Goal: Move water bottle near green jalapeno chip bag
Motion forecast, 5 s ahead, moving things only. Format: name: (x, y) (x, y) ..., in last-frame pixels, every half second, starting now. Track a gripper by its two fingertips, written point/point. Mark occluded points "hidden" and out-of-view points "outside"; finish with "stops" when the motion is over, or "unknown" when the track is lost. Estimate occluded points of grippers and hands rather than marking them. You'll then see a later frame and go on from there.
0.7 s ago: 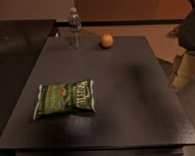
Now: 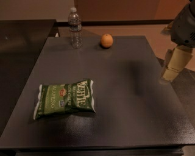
robot gripper with beige fingers: (163, 82)/(162, 32) (149, 72)/(152, 29) (135, 62)/(141, 25) (120, 53)/(130, 21) (105, 47)/(118, 19) (94, 43)/(108, 17) (86, 39)/(102, 16) (80, 35)/(96, 14) (75, 32)/(92, 13) (71, 30)/(89, 13) (67, 31)/(85, 14)

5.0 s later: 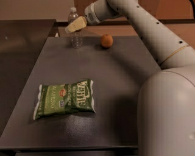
clear plastic water bottle: (76, 29) (76, 28) (77, 27) (78, 27) (79, 28) (73, 35) (66, 42) (62, 49) (60, 54) (60, 58) (61, 59)
robot gripper with beige fingers: (67, 31)/(85, 14) (69, 29)/(81, 16) (70, 27)/(78, 18) (72, 27)/(76, 20) (74, 29)/(78, 22) (69, 36)/(73, 27) (62, 44)/(67, 34) (59, 51)/(64, 40) (57, 56)/(62, 45) (57, 60)/(62, 48) (59, 65)/(64, 45)

